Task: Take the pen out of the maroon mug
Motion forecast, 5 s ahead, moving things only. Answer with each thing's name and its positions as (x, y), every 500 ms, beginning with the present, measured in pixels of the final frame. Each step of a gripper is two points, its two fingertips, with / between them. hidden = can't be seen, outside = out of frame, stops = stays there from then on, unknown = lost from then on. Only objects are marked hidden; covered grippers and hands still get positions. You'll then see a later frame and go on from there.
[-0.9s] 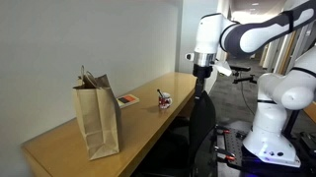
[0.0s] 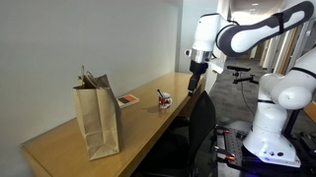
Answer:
black and white marker pen: (162, 97) (162, 97) (162, 97) (162, 97) (162, 97) (162, 97) (162, 97) (162, 97) (162, 93) (160, 89) (155, 96)
gripper: (194, 88)/(190, 95) (185, 81)/(181, 86) (174, 86)/(169, 91) (167, 89)/(162, 93) (165, 93)/(161, 96) (163, 94)/(160, 96) (163, 98)/(161, 99) (163, 99)/(162, 100) (163, 95)/(162, 96) (161, 87)/(159, 87) (156, 94)/(154, 94)

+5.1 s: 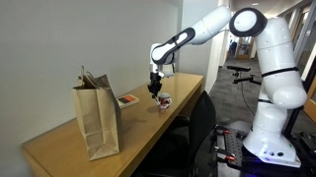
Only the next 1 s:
black and white marker pen: (154, 98) (151, 105) (149, 110)
gripper: (155, 98)/(153, 98) (152, 104)/(149, 105) (151, 93)/(144, 95)

